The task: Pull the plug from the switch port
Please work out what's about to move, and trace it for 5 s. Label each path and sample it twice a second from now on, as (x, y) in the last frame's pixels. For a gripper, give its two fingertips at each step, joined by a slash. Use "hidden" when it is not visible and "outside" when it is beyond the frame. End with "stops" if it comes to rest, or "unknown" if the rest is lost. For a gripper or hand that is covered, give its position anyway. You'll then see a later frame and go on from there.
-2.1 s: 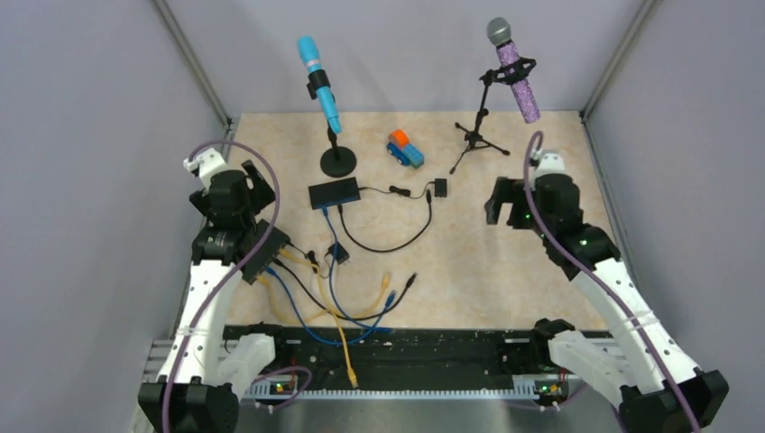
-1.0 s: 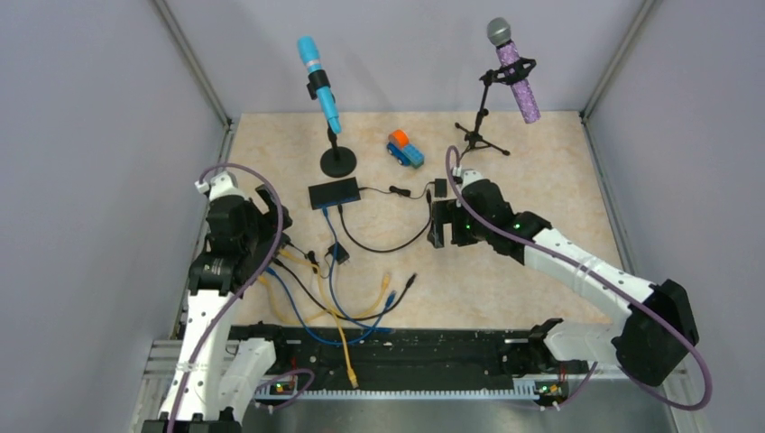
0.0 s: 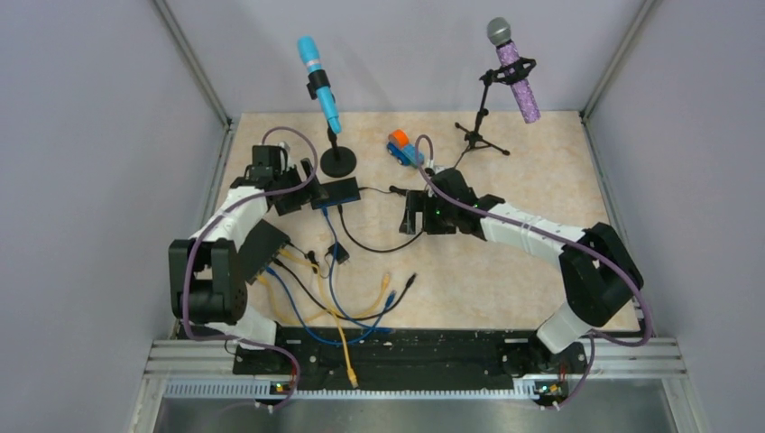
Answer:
black network switch with blue front: (333, 193) (333, 193) (334, 193) (336, 192) (350, 193) (368, 203) (388, 216) stops
short black ethernet cable: (388, 232) (388, 232) (388, 232) (390, 232) (400, 233) (416, 247) (434, 268) stops
blue ethernet cable: (342, 285) (342, 285) (342, 285) (343, 285) (348, 286) (354, 290) (357, 296) stops
robot's left gripper: (301, 207)/(325, 195) (301, 202)/(323, 191) (306, 206)/(326, 195) (313, 203)/(328, 194) (323, 201)/(337, 194) (342, 212)/(355, 206) (362, 225)/(376, 220) (348, 225)/(372, 217) (324, 219)/(351, 215) (338, 260)/(364, 262) (350, 285)/(368, 288)
robot's right gripper: (401, 230)/(428, 230) (377, 202)/(400, 205) (366, 186)/(382, 189) (359, 191)/(374, 194) (362, 195)/(378, 197) (385, 213)/(402, 214) (409, 228)/(431, 230) (415, 197)/(443, 195) (404, 192)/(429, 189) (401, 226)/(425, 227) (411, 223)/(436, 227)

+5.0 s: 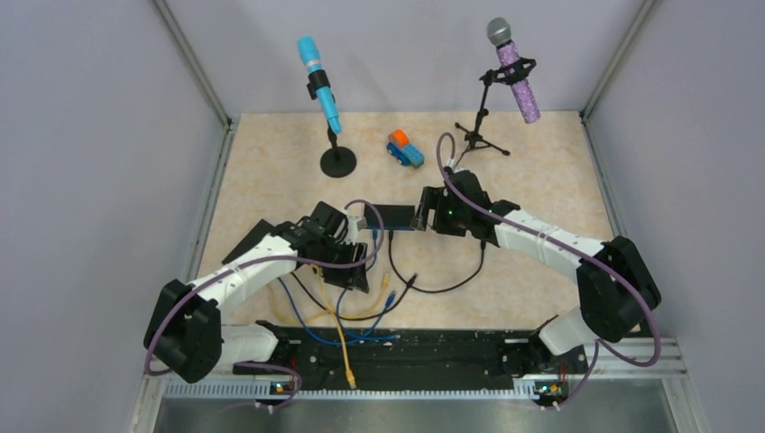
short black ethernet cable: (438, 272) (440, 272) (446, 263) (446, 263) (446, 263) (446, 263) (447, 260) (453, 240) stops
blue ethernet cable: (357, 297) (369, 295) (365, 294) (365, 294) (365, 294) (369, 293) (378, 291) (397, 288) stops
robot's left gripper: (353, 288)/(368, 290) (384, 273)/(390, 272) (400, 256)/(410, 254) (357, 247)/(386, 252) (335, 291)/(363, 294) (352, 300)/(357, 300) (371, 292)/(371, 292) (391, 288)/(395, 287) (369, 277)/(396, 275) (348, 220)/(376, 211) (364, 220)/(387, 213)
robot's right gripper: (413, 225)/(438, 228) (424, 224)/(451, 229) (436, 222)/(464, 228) (438, 233)/(465, 239) (433, 234)/(460, 240) (433, 235)/(459, 241) (433, 235)/(459, 241) (437, 236)/(465, 242) (435, 227)/(463, 231) (404, 189)/(428, 191) (401, 185)/(422, 184)

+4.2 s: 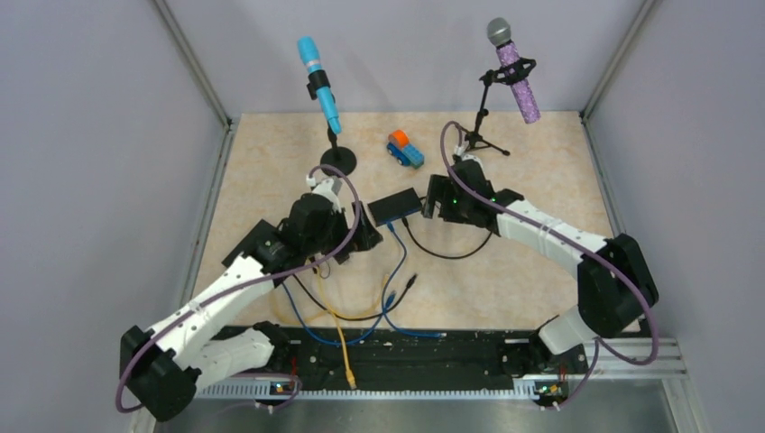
black network switch with blue front: (394, 206) (396, 206) (397, 207) (408, 214) (434, 233) stops
short black ethernet cable: (454, 238) (454, 238) (454, 238) (460, 256) (486, 289) (490, 294) stops
blue ethernet cable: (400, 291) (400, 291) (400, 291) (397, 297) (402, 306) stops
black power adapter with thin cord: hidden hidden hidden hidden (451, 199) (451, 199) (451, 199) (455, 199) (490, 214) (508, 228) (508, 228)
robot's left gripper: (350, 241)/(380, 236) (358, 212)/(384, 204) (367, 220)/(388, 214) (383, 222)/(398, 218) (411, 240)/(427, 237) (382, 228)/(405, 225) (347, 239)/(374, 236) (343, 242)/(370, 241) (343, 242)/(371, 241) (350, 244)/(376, 243) (362, 253)/(385, 255)
robot's right gripper: (424, 210)/(452, 214) (402, 185)/(425, 186) (402, 191)/(422, 190) (415, 210)/(433, 209) (450, 233)/(473, 234) (441, 195)/(469, 194) (440, 201)/(466, 192) (446, 200)/(465, 193) (487, 212)/(509, 214) (504, 216)/(530, 231) (474, 228)/(500, 239)

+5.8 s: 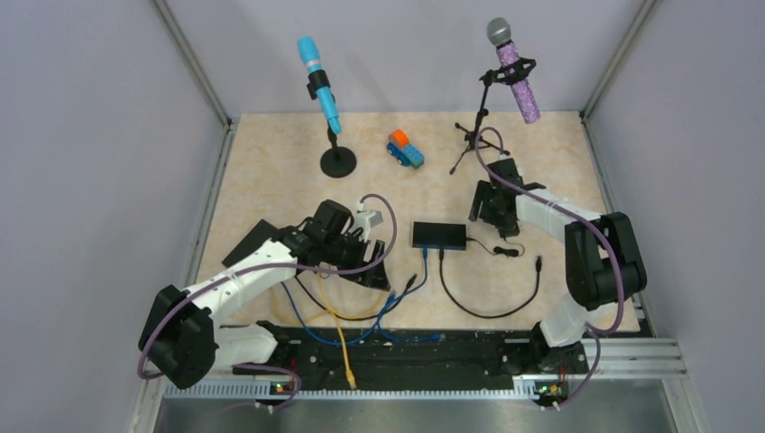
robot's left gripper: (370, 280)/(389, 287) (388, 297)/(404, 304) (421, 287)/(437, 293) (440, 279)/(456, 281) (426, 269)/(448, 273) (393, 237)/(420, 244) (378, 231)/(407, 236) (367, 217)/(396, 227) (419, 187)/(433, 214) (432, 208)/(436, 237) (431, 215)/(433, 242)
robot's right gripper: (475, 219)/(497, 225) (486, 233)/(509, 241) (479, 232)/(501, 241) (478, 235)/(501, 244) (472, 237)/(494, 247) (468, 232)/(488, 243) (457, 219)/(474, 225) (448, 224)/(473, 227) (479, 220)/(509, 237) (491, 240)/(508, 269) (492, 247)/(504, 275)

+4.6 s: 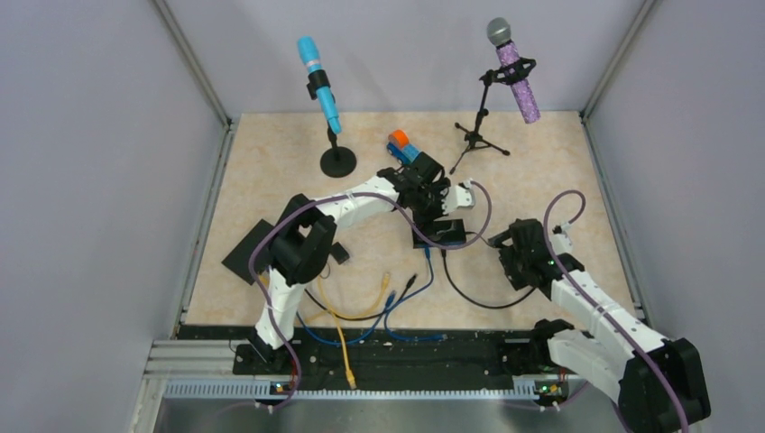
robot's left gripper: (434, 209)/(437, 238) (430, 215)/(433, 244) (431, 215)/(434, 243) (431, 216)/(434, 243) (429, 220)/(434, 245) (428, 221)/(435, 246) (429, 212)/(439, 239) (427, 181)/(441, 207) (429, 212)/(432, 240) stops
robot's right gripper: (493, 242)/(508, 271) (489, 243)/(502, 271) (481, 234)/(492, 262) (476, 227)/(483, 249) (470, 225)/(473, 237) (471, 216)/(477, 238) (499, 206)/(511, 237) (500, 216)/(507, 245) (488, 224)/(494, 249) (479, 228)/(484, 253) (475, 223)/(479, 247)

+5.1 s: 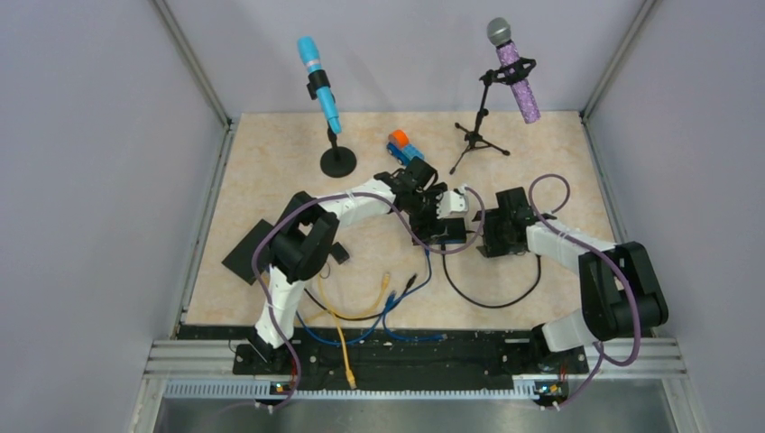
robot's right gripper: (475, 223)/(479, 246) (469, 223)/(472, 237) (468, 230)/(469, 235) (466, 226)/(467, 233) (466, 228)/(467, 232) (465, 227)/(466, 232) (464, 228)/(465, 231) (466, 220)/(473, 237) (489, 201)/(501, 234) (483, 208)/(493, 236) (465, 216)/(474, 239)

